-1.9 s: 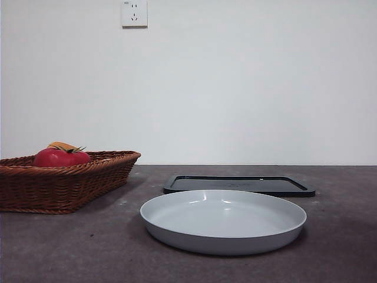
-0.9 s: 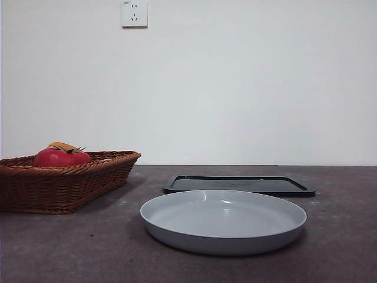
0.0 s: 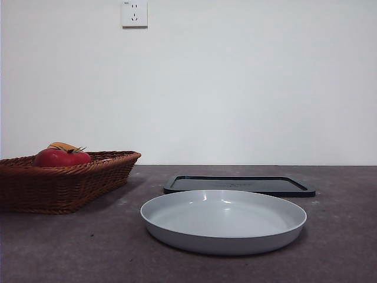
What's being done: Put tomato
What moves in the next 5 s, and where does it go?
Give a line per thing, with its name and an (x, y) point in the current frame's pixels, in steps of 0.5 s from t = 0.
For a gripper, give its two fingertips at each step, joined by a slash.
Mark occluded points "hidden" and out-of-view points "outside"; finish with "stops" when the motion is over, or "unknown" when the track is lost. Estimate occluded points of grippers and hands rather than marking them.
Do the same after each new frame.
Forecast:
red tomato: (62, 172) (62, 172) (62, 172) (62, 172) (62, 172) (56, 170) (115, 101) (178, 142) (213, 190) (211, 196) (214, 196)
left gripper: outside outside (27, 96)/(73, 82) (40, 140)/(84, 133) (44, 168)/(85, 164) (39, 170)/(80, 166) (99, 108)/(138, 94) (160, 144)/(202, 139) (193, 187)/(240, 190) (178, 177)/(231, 176) (121, 87)/(165, 65)

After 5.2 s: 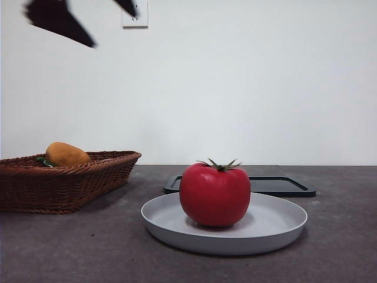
red tomato: (215, 196) (215, 196) (214, 196) (213, 196) (213, 196) (213, 196) (213, 196) (213, 175) (219, 117) (233, 159) (233, 168)
left gripper: (95, 46)/(135, 16) (0, 27)/(14, 7) outside outside outside outside outside outside outside outside outside
right gripper: outside outside (362, 20)/(373, 52) (230, 74)/(273, 105) (194, 147)/(240, 158) (186, 169)/(234, 174) (185, 185)/(233, 184) (190, 166)/(233, 164) (200, 109)/(239, 110) (217, 153)/(251, 152) (216, 153)/(253, 154)

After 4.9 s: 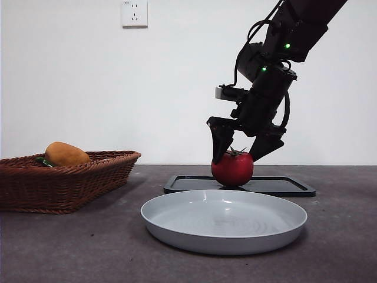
right gripper: (215, 163)/(250, 163) (227, 109)/(268, 116) (262, 1)/(309, 22) outside outside outside outside outside outside outside outside

